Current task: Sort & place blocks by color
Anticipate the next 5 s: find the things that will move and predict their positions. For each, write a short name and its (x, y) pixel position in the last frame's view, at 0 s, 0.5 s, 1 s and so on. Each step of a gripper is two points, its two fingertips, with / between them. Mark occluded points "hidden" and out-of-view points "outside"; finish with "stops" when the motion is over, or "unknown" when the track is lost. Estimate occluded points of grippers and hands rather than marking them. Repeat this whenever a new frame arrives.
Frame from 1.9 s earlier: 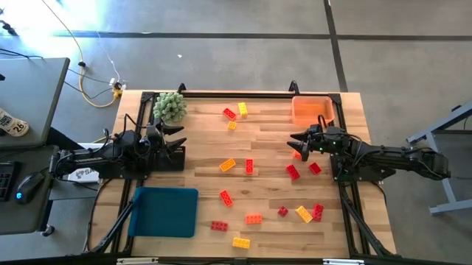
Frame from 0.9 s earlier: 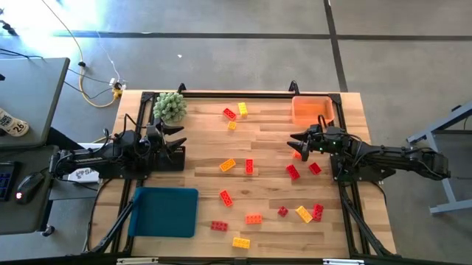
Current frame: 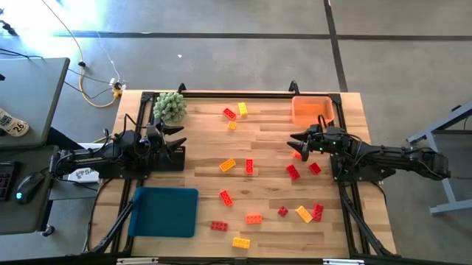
robot's right gripper: (287, 142)/(290, 136) (287, 142)/(290, 136) (287, 142)/(290, 136) (287, 142)/(290, 136) (287, 142)/(290, 136) (287, 142)/(290, 136) (287, 142)/(290, 136) (287, 142)/(290, 136) (287, 133)/(291, 126) (301, 130)/(307, 124) (301, 144)/(307, 136)

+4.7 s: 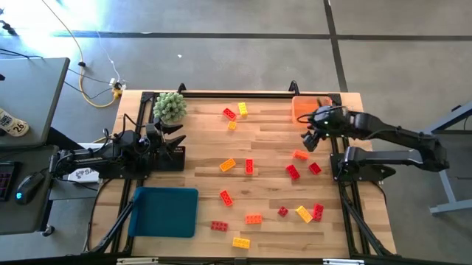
orange toy block: (300, 155) (300, 155) (300, 155) (300, 155) (300, 155) (300, 155) hidden hidden hidden hidden (305, 111)
robot's right gripper: (301, 136)/(307, 129) (301, 148)/(306, 141) (300, 157)/(305, 149) (298, 159)/(303, 151) (301, 158)/(302, 155) (298, 157)/(300, 154) (289, 135)/(291, 132) (298, 105)/(301, 103) (308, 108)/(311, 106) (309, 110)/(312, 109) (306, 108)/(312, 105)

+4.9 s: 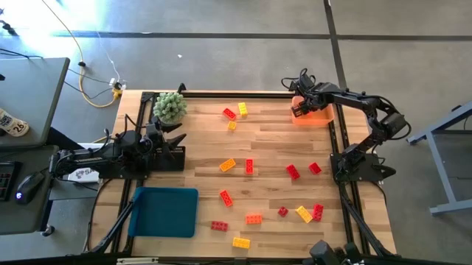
robot's left gripper: (183, 125)/(186, 135) (178, 117)/(183, 127) (186, 110)/(191, 120) (206, 125)/(210, 134) (223, 142)/(227, 152) (230, 153)/(235, 162) (231, 155)/(235, 164) (229, 159)/(233, 168) (229, 160)/(232, 166) (228, 161)/(230, 166) (212, 158)/(214, 163)
robot's right gripper: (306, 109)/(312, 106) (301, 105)/(309, 102) (295, 99)/(302, 96) (292, 96)/(299, 92) (293, 97)/(300, 93) (294, 98)/(301, 94) (294, 98)/(301, 94) (294, 98)/(301, 94) (293, 99)/(300, 96) (289, 108)/(296, 103) (282, 127)/(288, 122)

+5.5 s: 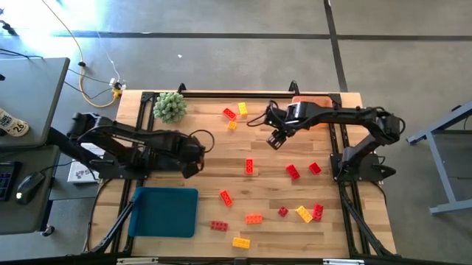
robot's left gripper: (186, 154)/(188, 159) (174, 156)/(177, 161) (171, 154)/(175, 160) (171, 155)/(176, 161) (172, 154)/(178, 161) (183, 152)/(188, 160) (185, 151)/(190, 160) (185, 152)/(190, 160) (185, 152)/(190, 160) (191, 153)/(196, 161) (213, 155)/(218, 161)
robot's right gripper: (278, 137)/(284, 131) (279, 146)/(285, 140) (291, 161)/(297, 155) (294, 176)/(301, 170) (301, 177)/(308, 171) (298, 175)/(305, 170) (291, 174)/(298, 168) (292, 176)/(300, 170) (292, 178)/(297, 174) (283, 177)/(286, 174) (264, 166)/(265, 160)

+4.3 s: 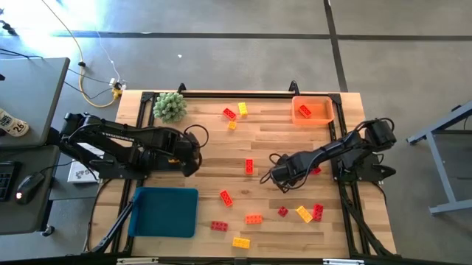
red toy block: hidden hidden (247, 155) (241, 151) (235, 146) (233, 142) (232, 139) (232, 136) (228, 144) (218, 162) (209, 178)
robot's left gripper: (187, 152)/(191, 160) (204, 156)/(209, 163) (224, 147)/(228, 153) (228, 144)/(232, 149) (230, 143)/(234, 148) (229, 139)/(234, 143) (230, 135)/(233, 138) (232, 134)/(233, 136) (229, 140)/(230, 143) (220, 164)/(221, 168) (197, 186)/(198, 190)
robot's right gripper: (291, 178)/(294, 175) (271, 172)/(273, 167) (258, 159)/(258, 153) (243, 156)/(243, 150) (238, 147)/(239, 141) (236, 145)/(237, 139) (234, 142)/(235, 136) (234, 142)/(236, 136) (235, 148)/(238, 134) (240, 158)/(242, 145) (242, 160)/(245, 146)

